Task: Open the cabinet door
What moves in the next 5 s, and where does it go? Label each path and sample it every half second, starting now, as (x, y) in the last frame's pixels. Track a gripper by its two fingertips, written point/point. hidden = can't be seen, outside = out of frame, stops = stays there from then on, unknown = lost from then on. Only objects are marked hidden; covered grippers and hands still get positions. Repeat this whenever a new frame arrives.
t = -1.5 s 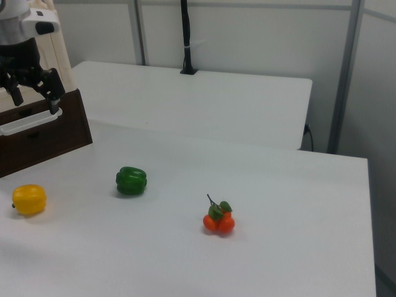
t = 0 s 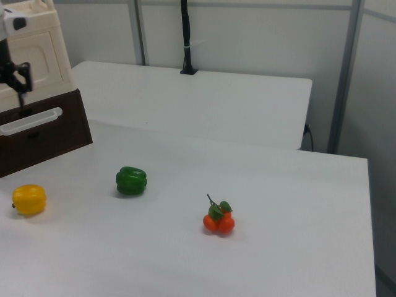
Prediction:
cream cabinet door: (19, 68) (19, 68) (19, 68) (19, 68) (19, 68) (19, 68) (19, 69) (22, 71) (32, 73) (46, 75) (55, 76)
gripper: (23, 106)/outside outside outside outside outside outside outside outside (16, 97)/(10, 98) (53, 94)/(46, 95) (72, 89)/(65, 90)

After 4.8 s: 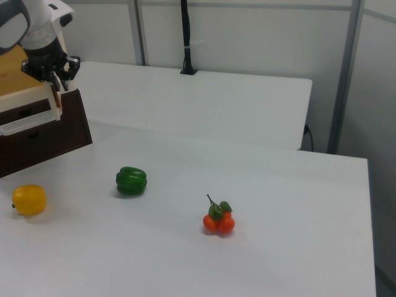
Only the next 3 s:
cream cabinet door: (53, 76) (57, 76) (60, 76) (63, 76) (66, 75) stops
gripper: (66, 89)/(60, 89) (70, 92)/(61, 93) (64, 88)/(55, 89) (79, 87)/(70, 87) (96, 81)/(87, 81) (98, 104)/(62, 101) (62, 112)/(23, 104)

